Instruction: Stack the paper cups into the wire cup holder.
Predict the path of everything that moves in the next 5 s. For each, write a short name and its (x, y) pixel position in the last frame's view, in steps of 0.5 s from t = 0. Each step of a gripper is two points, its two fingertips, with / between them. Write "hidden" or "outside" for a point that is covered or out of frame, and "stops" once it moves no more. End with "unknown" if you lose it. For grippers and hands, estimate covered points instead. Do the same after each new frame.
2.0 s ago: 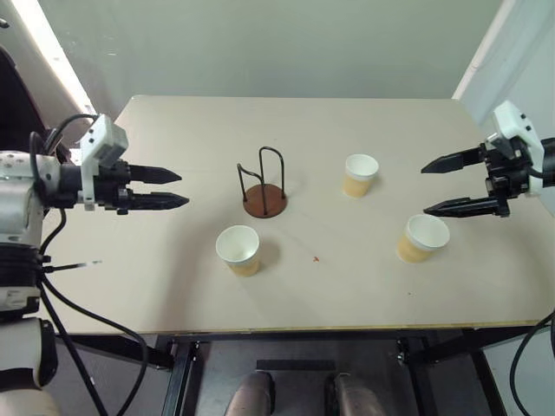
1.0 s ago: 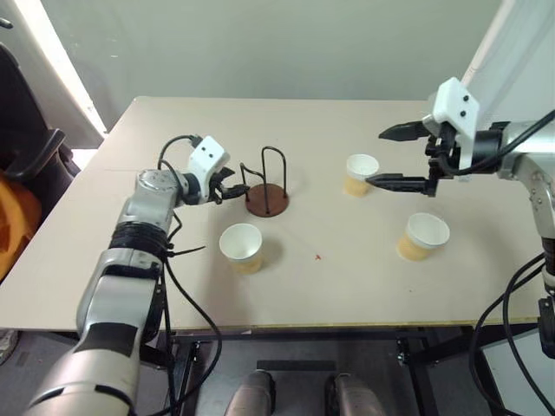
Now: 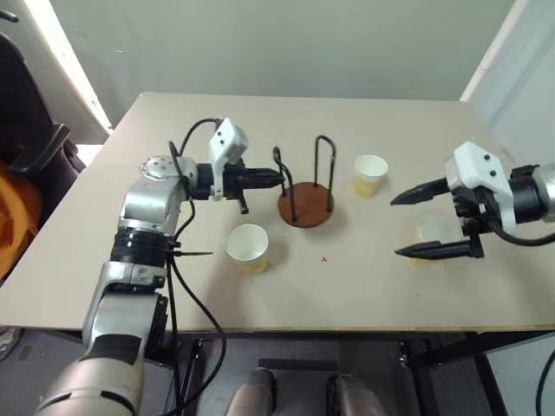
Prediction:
wire cup holder with wooden base: (305, 189) (335, 245) (333, 257) (333, 259) (333, 259) (333, 259) (328, 262) stops
yellow and white paper cup: (429, 239) (429, 239) (429, 239) (429, 239) (429, 239) (428, 237) (366, 197) (350, 219) (337, 238) (327, 252) (327, 252)
yellow and white paper cup: (369, 176) (366, 178) (366, 178) (366, 178) (366, 178) (366, 178) (362, 176) stops
left gripper: (283, 177)/(284, 180) (316, 224)/(317, 228) (317, 221)/(323, 250) (305, 204)/(309, 242) (294, 182)/(293, 231) (285, 188)/(284, 234) (264, 182)/(264, 228) (259, 178)/(262, 221) (252, 174)/(261, 213) (244, 173)/(256, 210) (239, 175)/(253, 211)
right gripper: (390, 204)/(395, 252) (388, 224)/(395, 273) (397, 219)/(401, 266) (416, 222)/(414, 263) (420, 231)/(413, 266) (420, 240)/(413, 249) (375, 205)/(362, 224) (365, 199)/(357, 222) (360, 186)/(357, 212) (356, 174)/(359, 202) (351, 181)/(353, 203)

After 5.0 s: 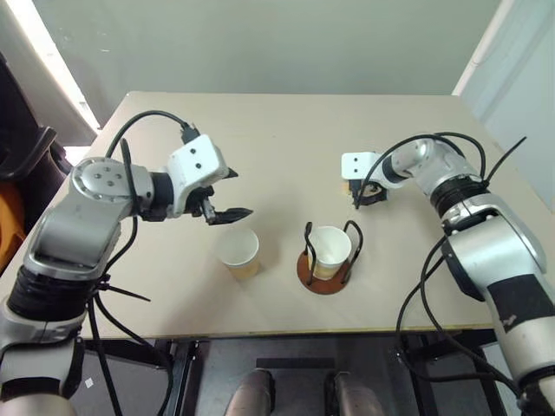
wire cup holder with wooden base: (328, 262) (328, 262) (328, 262) (325, 260) (323, 259) (325, 259) (327, 260) (330, 260) (333, 260) (338, 262) (344, 265)
yellow and white paper cup: (327, 252) (327, 252) (327, 252) (326, 251) (324, 250) (326, 251) (328, 251) (331, 252) (335, 252) (340, 254) (347, 257)
yellow and white paper cup: (358, 175) (350, 183) (341, 193) (333, 218) (325, 244) (327, 244) (329, 244) (332, 245) (336, 245) (341, 247) (348, 250)
yellow and white paper cup: (238, 253) (238, 253) (238, 253) (237, 252) (235, 250) (236, 250) (237, 250) (243, 237) (252, 215) (292, 196) (331, 209)
left gripper: (239, 175)/(253, 211) (240, 178)/(249, 218) (238, 182)/(241, 226) (230, 188)/(234, 230) (222, 194)/(227, 234) (230, 198)/(229, 235) (246, 211)/(236, 244) (257, 207)/(248, 229) (264, 191)/(260, 198) (306, 172)/(304, 175) (349, 186)/(346, 191)
right gripper: (351, 181)/(353, 203) (354, 188)/(352, 204) (358, 193)/(351, 212) (346, 209)/(356, 234) (333, 225)/(361, 256) (345, 208)/(368, 250) (368, 194)/(375, 238) (403, 187)/(409, 238) (438, 178)/(443, 234) (468, 176)/(468, 235) (487, 181)/(481, 244)

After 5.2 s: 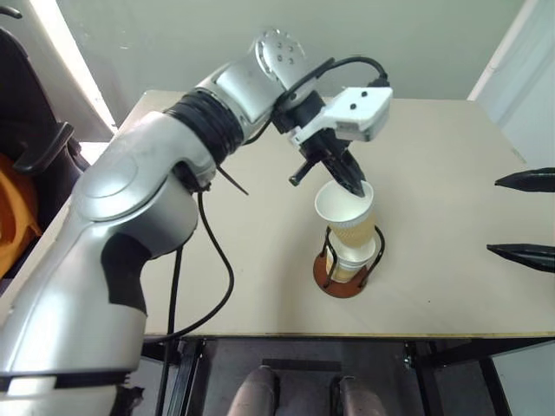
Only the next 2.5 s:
wire cup holder with wooden base: (346, 266) (346, 266) (346, 266) (341, 265) (335, 265) (332, 264)
yellow and white paper cup: (349, 258) (349, 258) (349, 258) (343, 257) (337, 256) (334, 255)
yellow and white paper cup: (351, 251) (351, 251) (351, 251) (345, 250) (339, 249) (336, 248)
yellow and white paper cup: (347, 214) (349, 225) (358, 240) (350, 240) (342, 241) (337, 241)
left gripper: (366, 192)/(362, 197) (370, 200)/(361, 210) (376, 201)/(355, 223) (296, 193)/(286, 217) (217, 184)/(217, 211) (155, 179)/(163, 207)
right gripper: (494, 184)/(487, 247) (498, 192)/(488, 255) (500, 198)/(487, 260) (475, 190)/(467, 245) (450, 182)/(447, 230) (437, 176)/(437, 219)

